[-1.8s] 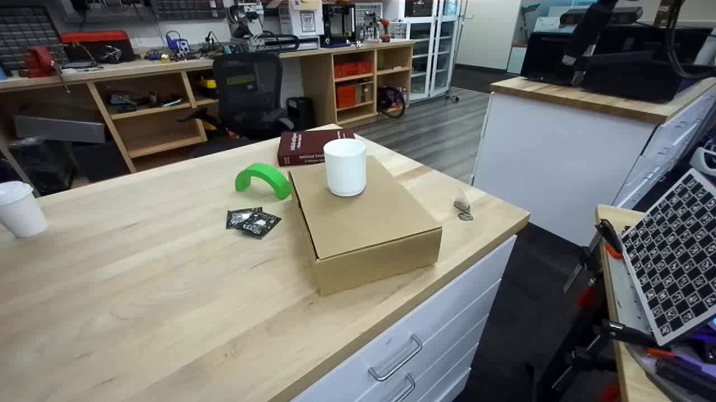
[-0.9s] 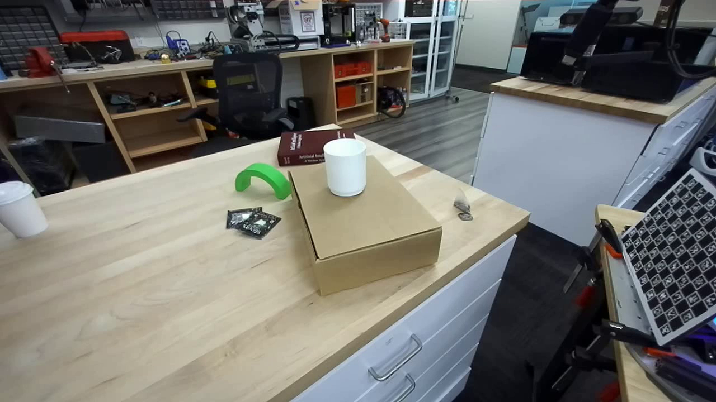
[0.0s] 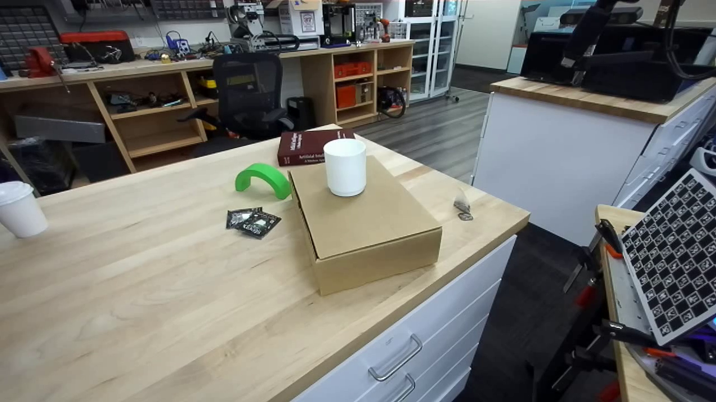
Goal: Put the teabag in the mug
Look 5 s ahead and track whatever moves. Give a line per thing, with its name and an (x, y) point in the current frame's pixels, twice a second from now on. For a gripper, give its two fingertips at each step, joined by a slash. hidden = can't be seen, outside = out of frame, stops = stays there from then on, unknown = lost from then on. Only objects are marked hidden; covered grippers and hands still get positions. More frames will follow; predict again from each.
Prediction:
gripper: (564, 66)/(556, 78) (555, 80)/(548, 94) (536, 103)/(530, 117) (522, 127)/(519, 142) (508, 145)/(505, 161) (490, 160)/(484, 179) (479, 166)/(469, 185) (475, 168)/(463, 187) (473, 180)/(462, 200) (466, 185)/(457, 203) (462, 191)/(457, 199)

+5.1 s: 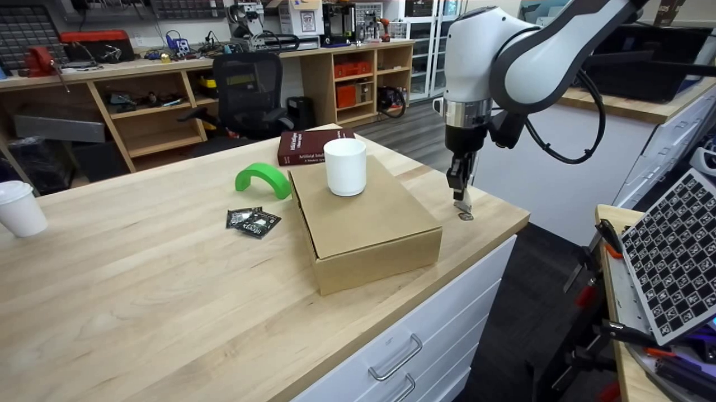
teabag: (462, 202) (461, 187) (459, 166) (456, 141) (445, 132) (419, 141) (392, 145) (371, 128) (363, 131) (357, 134) (354, 146)
gripper: (461, 193)/(458, 198) (459, 189)/(458, 190) (451, 161)/(451, 161) (451, 137)/(450, 137) (439, 127)/(439, 127) (421, 143)/(421, 143) (385, 144)/(385, 144) (365, 122)/(364, 122) (357, 132)/(357, 132) (349, 133)/(349, 134) (350, 150)/(350, 150)

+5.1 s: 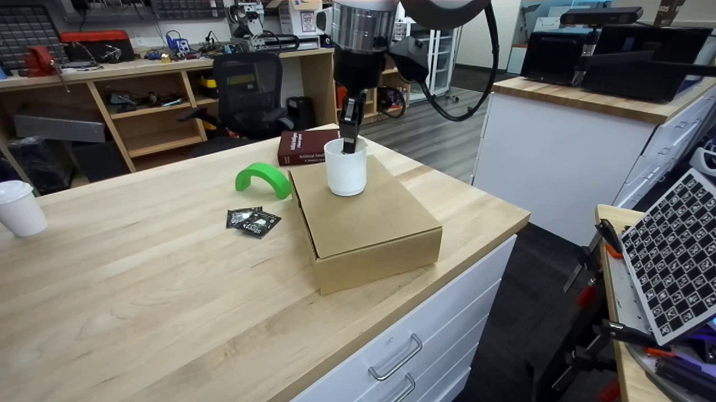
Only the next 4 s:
gripper: (349, 151)/(349, 151) (345, 143)/(341, 152) (340, 124)/(332, 143) (334, 114)/(323, 135) stops

